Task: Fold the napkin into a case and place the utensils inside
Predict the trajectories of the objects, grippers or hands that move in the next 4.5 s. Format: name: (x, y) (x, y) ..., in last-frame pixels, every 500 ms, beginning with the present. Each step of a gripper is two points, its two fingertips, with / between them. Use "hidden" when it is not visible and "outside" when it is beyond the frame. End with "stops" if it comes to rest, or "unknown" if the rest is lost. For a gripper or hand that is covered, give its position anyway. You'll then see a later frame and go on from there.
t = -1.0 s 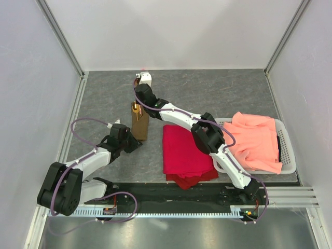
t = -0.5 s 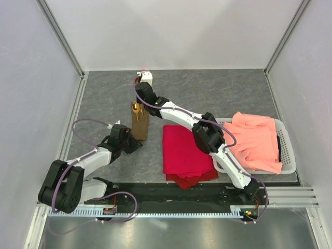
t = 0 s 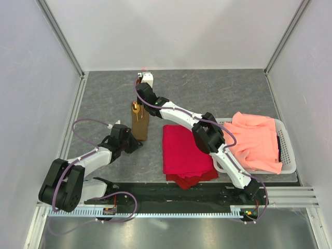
copper utensil: (141, 99) (141, 98) (142, 97) (143, 99) (143, 104) (144, 107) (145, 110) hidden hidden hidden
robot's right gripper: (141, 95)/(141, 95) (142, 99)/(142, 99) (142, 93)/(142, 93) (142, 96)/(142, 96) (143, 101)/(143, 101) (145, 104)/(145, 104) (145, 108)/(145, 108) (145, 113)/(145, 113) (146, 115)/(146, 115) (142, 114)/(145, 114)

